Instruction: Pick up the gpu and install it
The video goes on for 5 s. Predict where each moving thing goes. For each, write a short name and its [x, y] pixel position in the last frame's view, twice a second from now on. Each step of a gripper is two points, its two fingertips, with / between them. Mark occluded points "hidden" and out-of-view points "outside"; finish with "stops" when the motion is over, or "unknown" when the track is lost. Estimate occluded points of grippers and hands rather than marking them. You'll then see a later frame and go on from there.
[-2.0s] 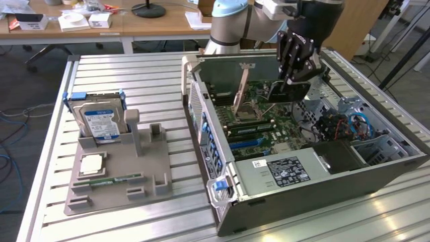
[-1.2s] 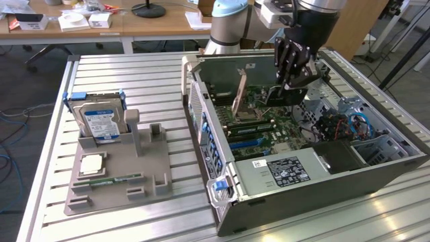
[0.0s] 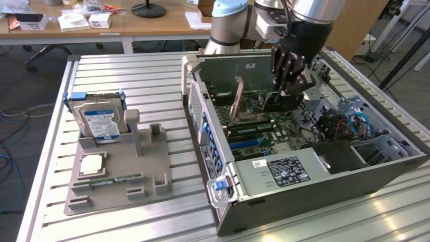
graphics card with metal bracket: [264, 104] [263, 106] [263, 107] [263, 107] [263, 108] [262, 108] [261, 110] [260, 112] [259, 113] stops
gripper: [275, 96]/[278, 101] [274, 98]/[277, 103] [273, 99]/[276, 104] [273, 100]/[276, 104] [273, 100]/[276, 105] [273, 101]/[276, 106] [272, 103]/[275, 108] [271, 105]/[274, 110] [271, 105]/[274, 110] [269, 107]/[272, 113] [269, 108]/[272, 113]

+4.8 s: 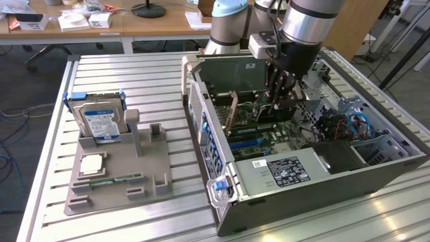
graphics card with metal bracket: [258, 115] [258, 115] [257, 116] [257, 117] [257, 118] [256, 119] [255, 120] [255, 121] stops
gripper: [269, 108]/[272, 113] [268, 109]/[271, 114] [268, 109]/[271, 114] [268, 110]/[271, 115] [267, 111]/[271, 116] [267, 112]/[270, 117] [266, 114]/[269, 119] [265, 114]/[268, 119] stops

